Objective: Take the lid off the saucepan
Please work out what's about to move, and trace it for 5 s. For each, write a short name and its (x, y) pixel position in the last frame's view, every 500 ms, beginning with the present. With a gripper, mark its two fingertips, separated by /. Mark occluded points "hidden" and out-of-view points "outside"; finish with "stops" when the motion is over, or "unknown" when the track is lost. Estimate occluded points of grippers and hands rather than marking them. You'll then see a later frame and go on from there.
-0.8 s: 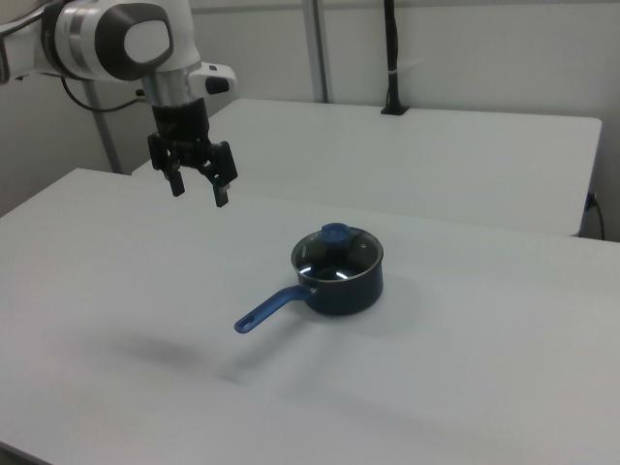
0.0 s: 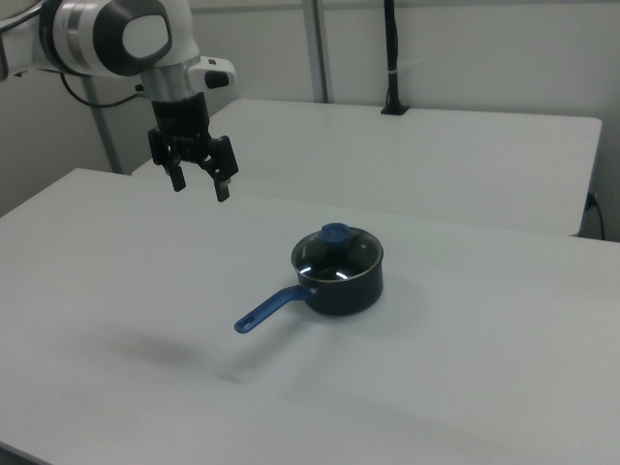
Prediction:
glass lid with blue knob: (337, 253) (337, 253) (337, 253) (337, 253) (337, 253) (337, 252) (336, 250) (337, 246) (337, 242) (318, 240) (273, 240)
gripper: (224, 199)/(184, 190) (265, 196)/(225, 191) (335, 217)/(295, 208) (360, 238)/(321, 228) (356, 237)/(317, 229) (359, 248)/(320, 241) (352, 244)/(324, 239) (347, 241)/(329, 239) (348, 241)/(329, 238) (347, 224)/(328, 221) (283, 218)/(263, 216)

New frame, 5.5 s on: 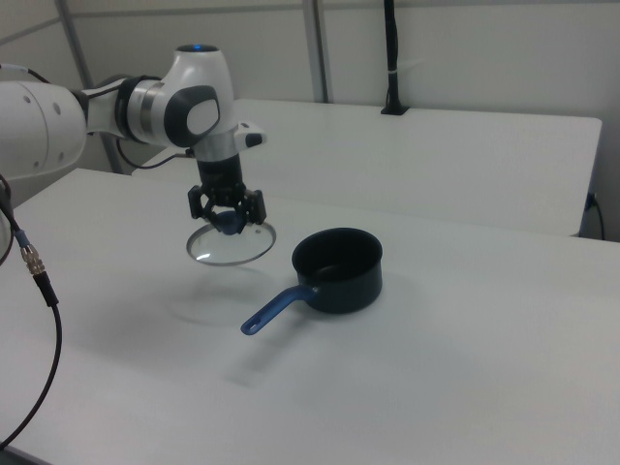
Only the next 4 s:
glass lid with blue knob: (231, 240) (224, 256) (218, 272) (209, 286) (200, 300) (197, 307) (194, 313) (193, 317) (199, 317)
gripper: (243, 239)/(224, 237) (235, 264)/(216, 262) (229, 272)/(210, 271) (226, 285)/(207, 283) (216, 298)/(197, 296) (204, 308)/(185, 308) (209, 312)/(176, 311) (218, 300)/(177, 299) (220, 256)/(180, 256)

